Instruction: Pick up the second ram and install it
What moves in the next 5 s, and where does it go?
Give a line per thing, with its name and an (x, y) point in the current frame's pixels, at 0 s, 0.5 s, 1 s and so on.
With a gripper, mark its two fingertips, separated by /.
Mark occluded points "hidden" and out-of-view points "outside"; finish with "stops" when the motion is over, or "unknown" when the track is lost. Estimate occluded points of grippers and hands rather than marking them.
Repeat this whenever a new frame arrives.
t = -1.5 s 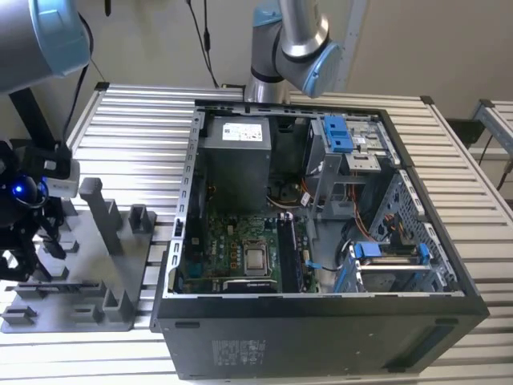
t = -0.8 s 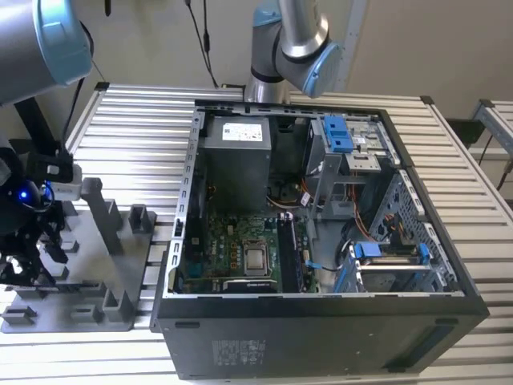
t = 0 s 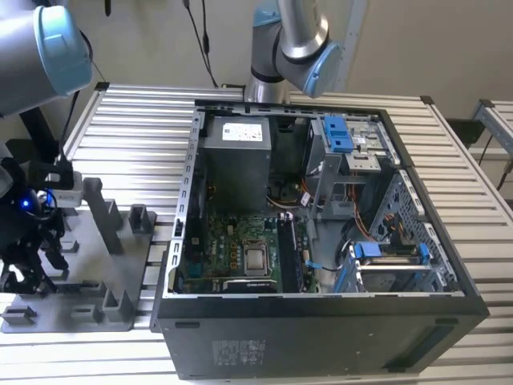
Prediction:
black robot gripper: (54, 291)/(65, 269) (54, 293)/(66, 271) (55, 295)/(66, 273) (56, 297)/(67, 275) (57, 295)/(66, 277) (59, 292)/(65, 280) (61, 290)/(64, 283) (62, 288)/(63, 285) (62, 288)/(63, 285) (60, 285)/(62, 282) (59, 282)/(60, 279)

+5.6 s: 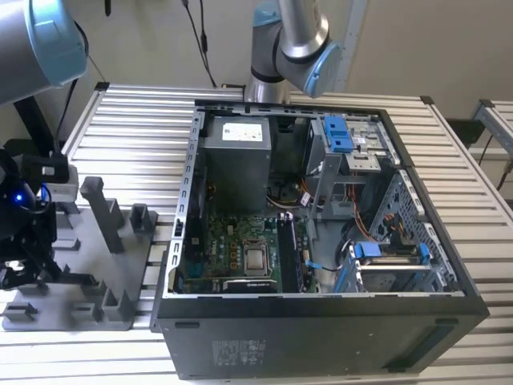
RAM stick: (51, 278) (48, 274) (45, 269) (42, 265) (39, 260) (38, 257) (36, 253) (34, 250) (32, 247) stops
black robot gripper: (56, 278)/(58, 275) (53, 274)/(55, 270) (49, 269)/(52, 265) (46, 264)/(48, 261) (42, 259)/(45, 256) (41, 256)/(43, 253) (39, 253)/(41, 250) (37, 250)/(40, 247) (35, 247)/(38, 244) (34, 245)/(37, 242) (33, 244)/(35, 240)

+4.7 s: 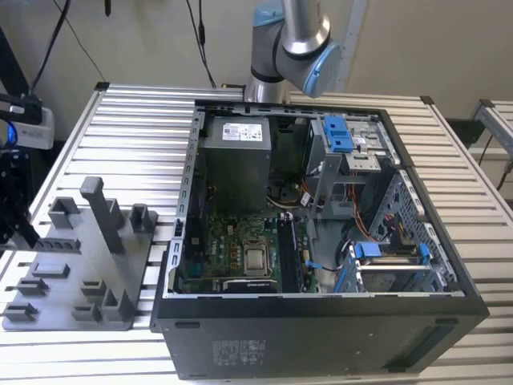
RAM stick: (30, 245) (30, 243) (29, 241) (28, 239) (26, 237) (25, 234) (24, 232) (23, 230) (21, 227) (20, 225) (20, 223)
black robot gripper: (34, 245)/(36, 241) (33, 243)/(35, 240) (32, 241)/(34, 238) (30, 239)/(33, 236) (29, 237)/(31, 234) (27, 234)/(30, 231) (26, 232)/(28, 229) (24, 230)/(27, 226) (23, 227)/(25, 224) (22, 225)/(24, 222) (21, 223)/(23, 220)

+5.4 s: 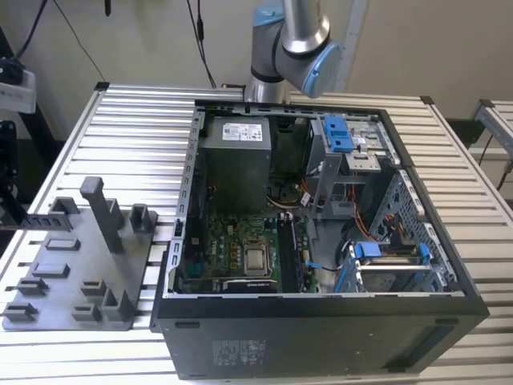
RAM stick: (19, 221) (16, 217) (13, 212) (8, 205) (3, 197) (1, 191) (1, 184) (1, 178) (0, 171) stops
black robot gripper: (20, 221)/(22, 218) (16, 217)/(19, 214) (13, 212)/(15, 209) (7, 205)/(10, 201) (2, 197)/(4, 194) outside outside outside outside outside outside

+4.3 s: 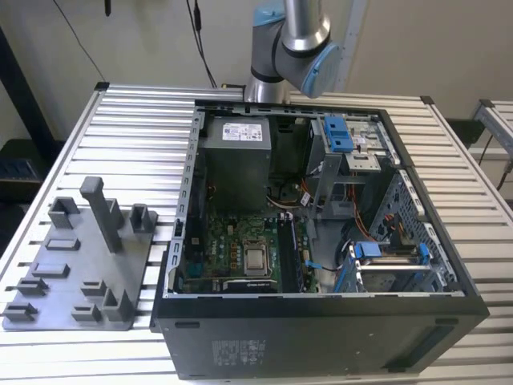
RAM stick: (0, 168) (0, 168) (0, 168) (0, 168) (3, 168) (6, 168) (9, 168) (14, 168) (21, 168) (27, 168) (34, 168)
black robot gripper: outside outside outside outside outside (4, 167)/(7, 163) (7, 167)/(11, 163) (12, 167)/(16, 163) (19, 167)/(22, 163) (26, 167)/(29, 163) (33, 167)/(36, 163)

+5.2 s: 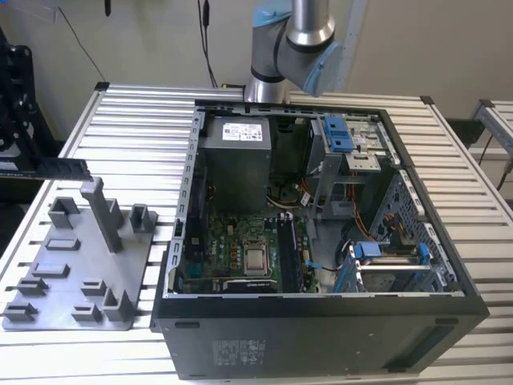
RAM stick: (37, 168) (44, 167) (50, 167) (57, 167) (64, 167) (69, 167) (75, 167) (82, 166) (89, 166) (96, 166) (104, 166)
black robot gripper: (36, 167)/(38, 163) (43, 167)/(45, 163) (50, 166)/(52, 162) (57, 166)/(59, 162) (64, 166)/(66, 162) (69, 166)/(72, 162) (75, 166)/(78, 162) (82, 166)/(84, 162) (89, 166)/(91, 162) (96, 166)/(99, 162) (104, 166)/(107, 162)

